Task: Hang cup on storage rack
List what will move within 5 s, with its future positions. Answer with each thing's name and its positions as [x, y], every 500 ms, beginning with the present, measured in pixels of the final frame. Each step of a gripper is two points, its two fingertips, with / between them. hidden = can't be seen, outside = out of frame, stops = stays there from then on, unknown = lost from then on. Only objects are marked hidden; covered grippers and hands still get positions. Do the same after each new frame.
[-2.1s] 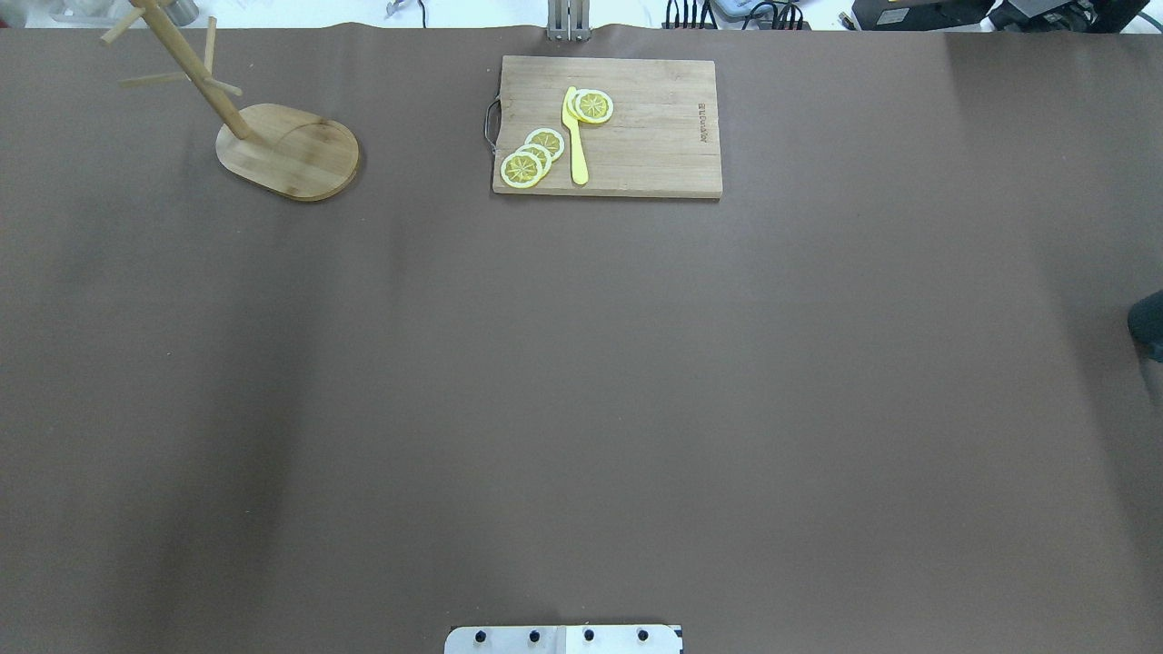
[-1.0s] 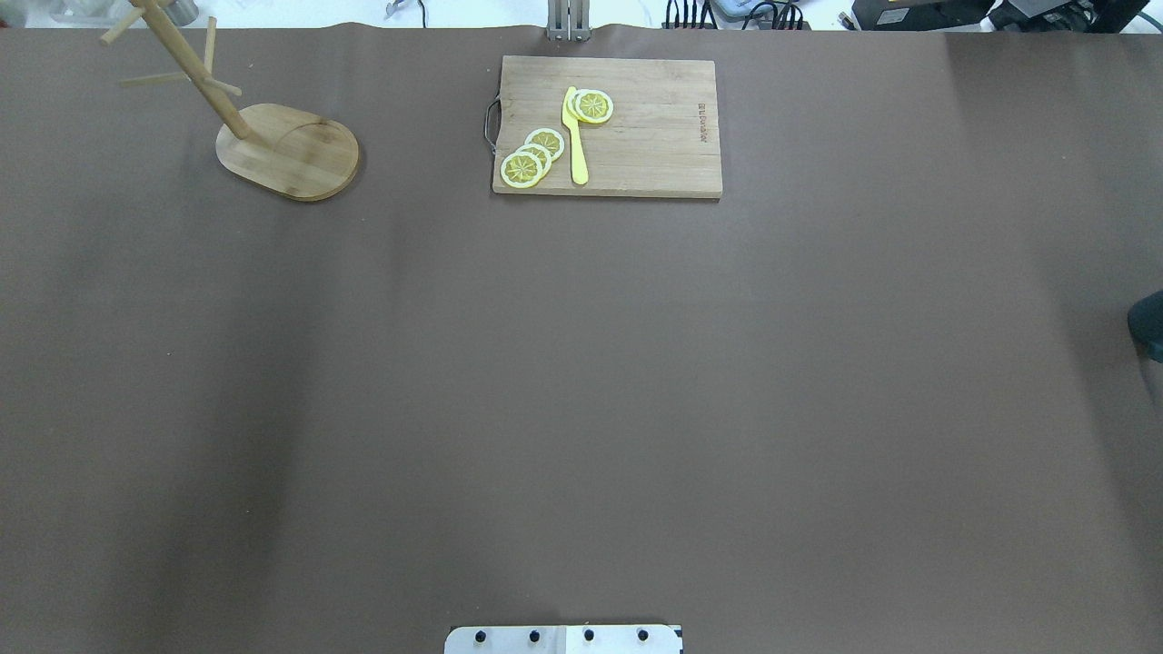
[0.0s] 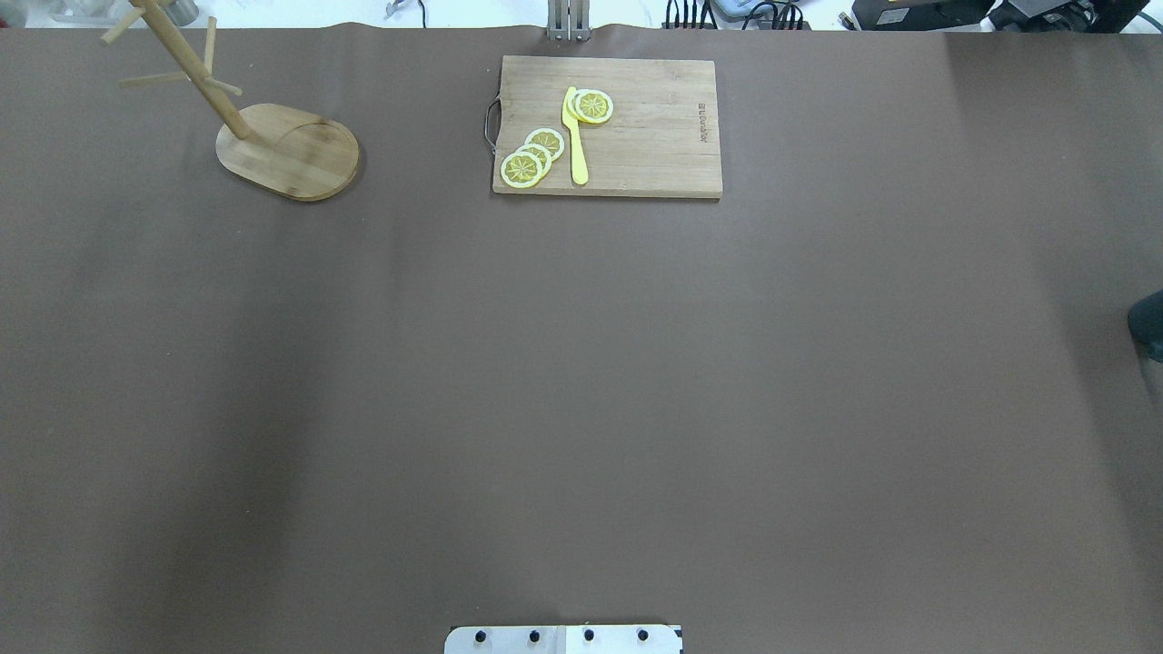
blue mug: [1154, 323] [1154, 323] [1154, 323] [1154, 323] [1154, 323] [1154, 323] [1152, 319] [1144, 299] [1007, 284] [770, 304] [620, 334]
robot's right gripper: outside outside outside outside outside outside outside outside [1046, 292]/[1049, 292] [804, 320]/[807, 321] [637, 357]/[639, 359]

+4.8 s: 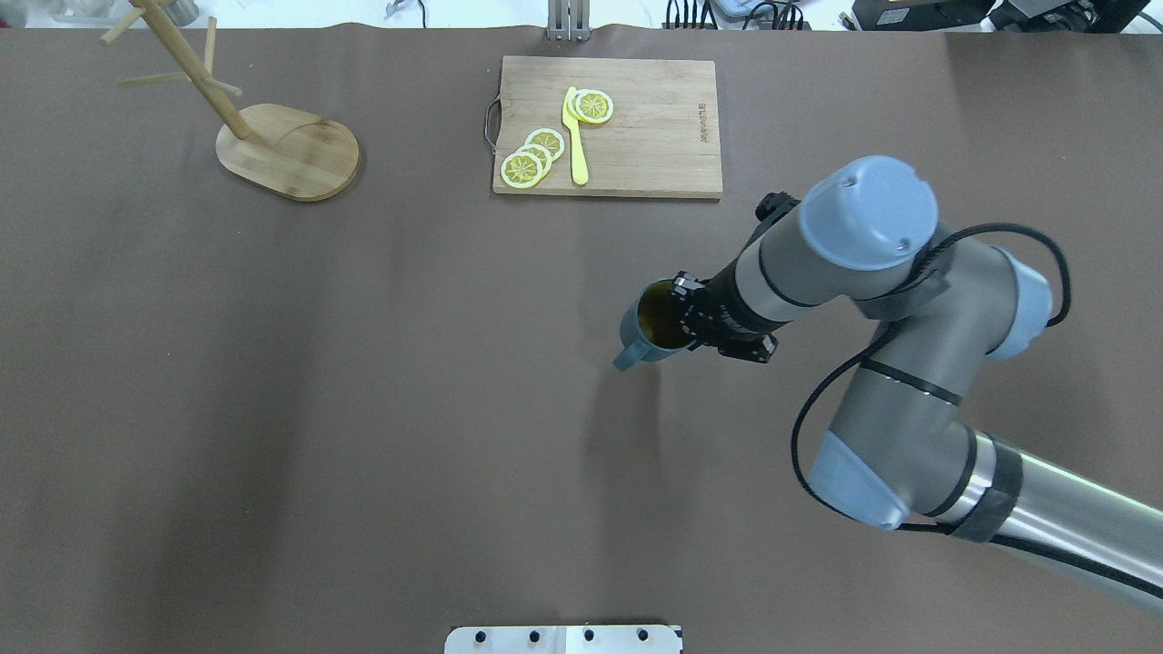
blue mug: [658, 322] [578, 351] [569, 371] [570, 377] stops
robot's left gripper: outside outside outside outside outside outside [17, 211]/[47, 255] [178, 211]/[211, 258] [323, 281]/[356, 330] [403, 343]/[438, 391] [476, 382]/[515, 429]
robot's right gripper: [684, 344]/[687, 345] [605, 373]/[607, 375] [595, 393]/[597, 395] [589, 400]/[598, 407] [576, 355]/[634, 399] [702, 305]/[771, 342] [872, 291]/[947, 303] [1016, 271]/[1090, 271] [1110, 255]/outside [1142, 259]/outside outside

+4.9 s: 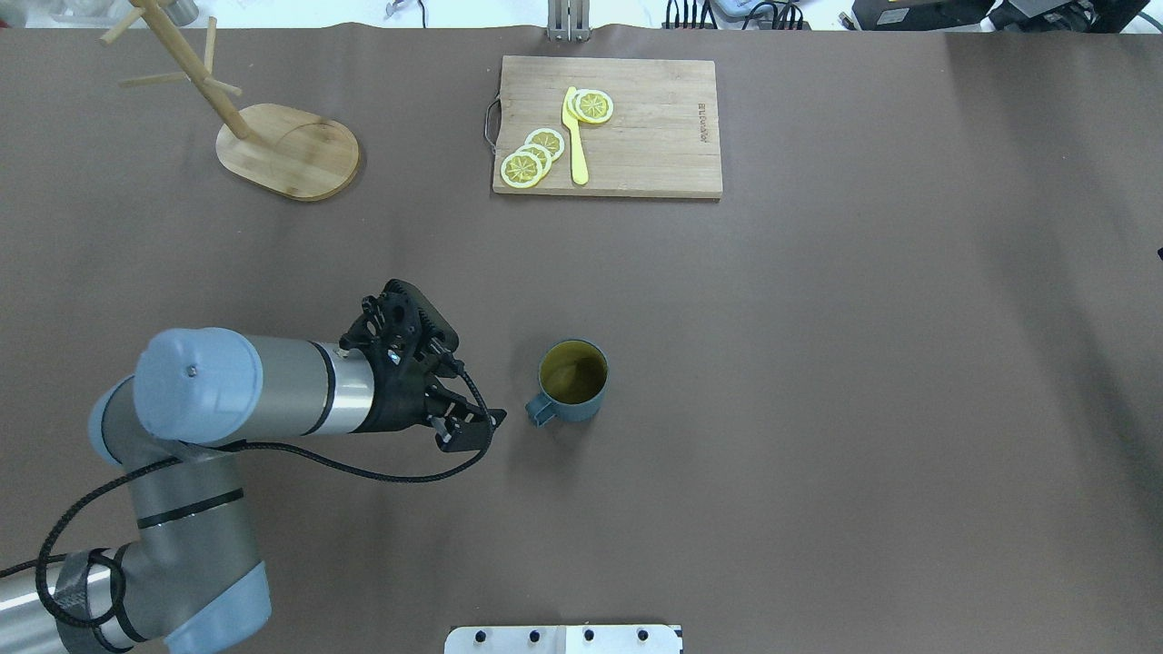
blue mug: [571, 381] [571, 381] [571, 381] [571, 381] [571, 381] [571, 381] [571, 381] [571, 381] [568, 379] [561, 370] [534, 323]
robot's left gripper: [469, 377]/[507, 424] [504, 392]/[541, 435] [520, 393]/[552, 430] [520, 393]/[549, 425] [533, 394]/[564, 426] [533, 408]/[565, 441] [534, 407]/[567, 439] [531, 396]/[561, 424] [531, 399]/[552, 417] [526, 400]/[537, 410] [520, 365]/[532, 375]

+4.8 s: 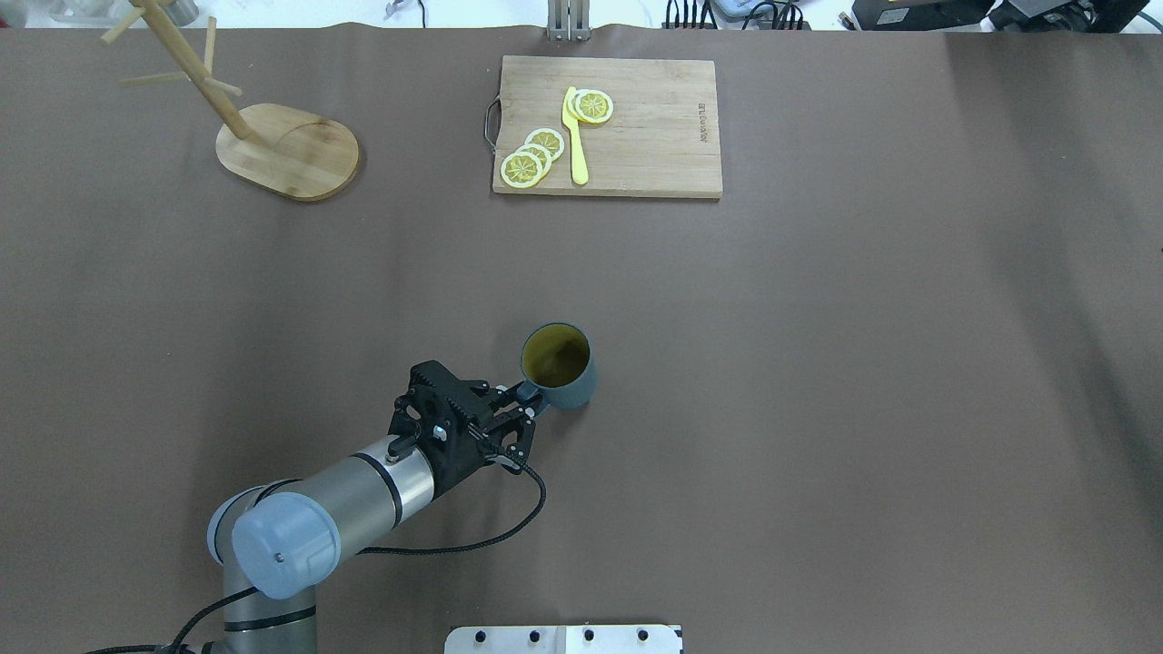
blue mug: [556, 365] [501, 259] [446, 152] hidden hidden hidden hidden hidden hidden [251, 7] [241, 7]
robot's left gripper: [524, 388]/[536, 398] [506, 312]/[519, 319] [443, 190]/[454, 186] [357, 80]/[364, 68] outside outside outside outside outside [231, 0]/outside [217, 2]/outside

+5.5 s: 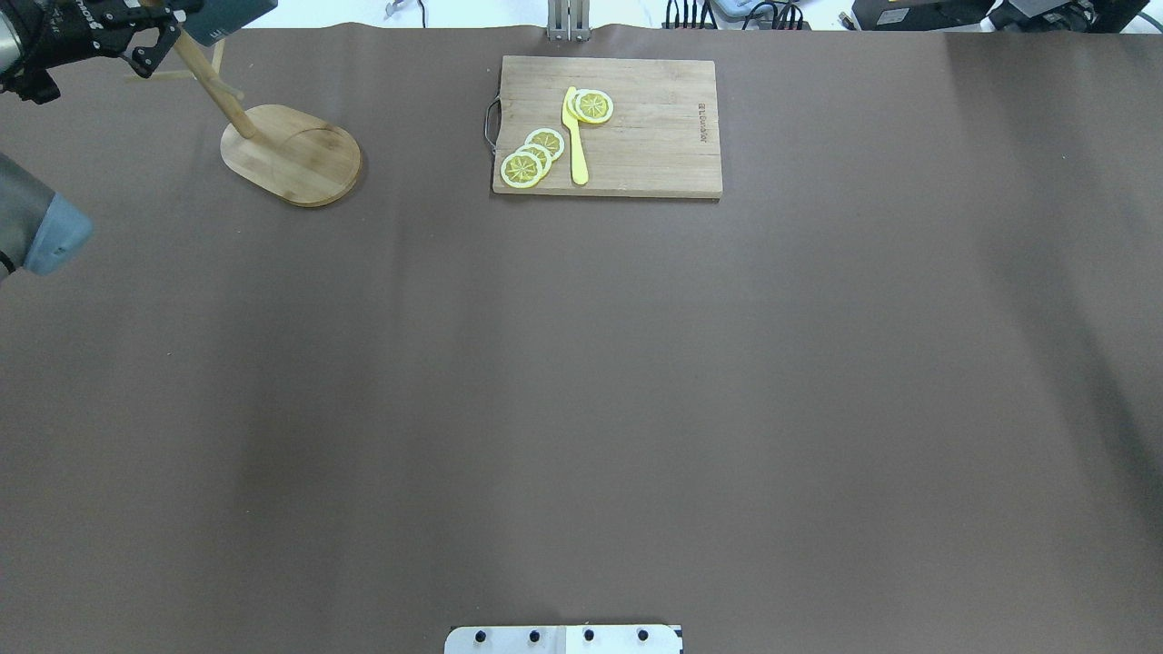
robot's left gripper: [202, 2]/outside [198, 7]/outside [197, 17]/outside [198, 44]/outside [138, 67]/outside [34, 76]/outside outside outside outside outside outside

